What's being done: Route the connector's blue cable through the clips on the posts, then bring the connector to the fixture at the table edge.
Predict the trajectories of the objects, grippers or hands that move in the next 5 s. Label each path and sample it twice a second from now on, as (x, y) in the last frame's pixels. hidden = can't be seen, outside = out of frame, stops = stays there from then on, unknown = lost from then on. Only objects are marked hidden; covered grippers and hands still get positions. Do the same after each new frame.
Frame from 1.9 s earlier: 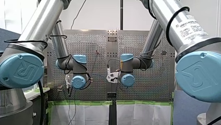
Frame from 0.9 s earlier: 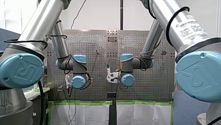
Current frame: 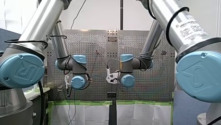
blue cable with connector: (77, 85) (76, 88) (76, 88) (76, 86) (76, 82) (76, 78) (77, 73) (78, 71) (78, 70) (79, 70) (81, 70)
robot's left gripper: (86, 77) (85, 82) (85, 82) (85, 82) (85, 78) (84, 71) (87, 60) (87, 57) (85, 56) (83, 54) (86, 56)
robot's right gripper: (118, 74) (118, 84) (118, 84) (117, 83) (112, 74) (114, 68) (117, 57) (118, 53) (119, 56) (120, 54) (123, 54)

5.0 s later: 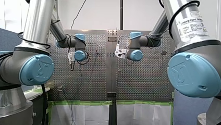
robot's right gripper: (123, 54) (124, 53) (126, 53) (126, 53) (128, 53) (129, 52) (131, 51) (133, 51) (133, 52) (133, 54) (132, 54)

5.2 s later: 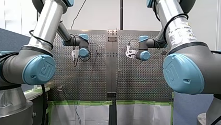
blue cable with connector: (83, 67) (82, 67) (83, 67) (84, 66) (86, 67) (88, 68) (89, 68) (90, 69) (90, 69) stops
robot's left gripper: (87, 54) (86, 55) (86, 57) (88, 54) (90, 57) (92, 56) (92, 53) (93, 52) (94, 52) (97, 50) (103, 49)

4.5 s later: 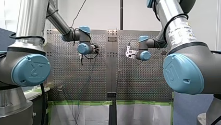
robot's left gripper: (97, 50) (103, 49) (104, 53) (101, 51) (101, 53) (102, 51) (103, 53) (102, 53) (102, 52) (103, 52) (103, 54)

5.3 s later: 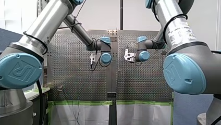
blue cable with connector: (90, 69) (90, 68) (89, 67) (89, 65) (88, 64) (88, 63) (88, 62) (87, 60) (88, 59) stops
robot's left gripper: (105, 58) (106, 62) (107, 64) (109, 69) (111, 69) (109, 69) (110, 72) (111, 71) (112, 72) stops
robot's right gripper: (130, 59) (129, 62) (130, 65) (130, 62) (130, 65) (133, 72) (135, 75) (138, 72) (140, 72) stops

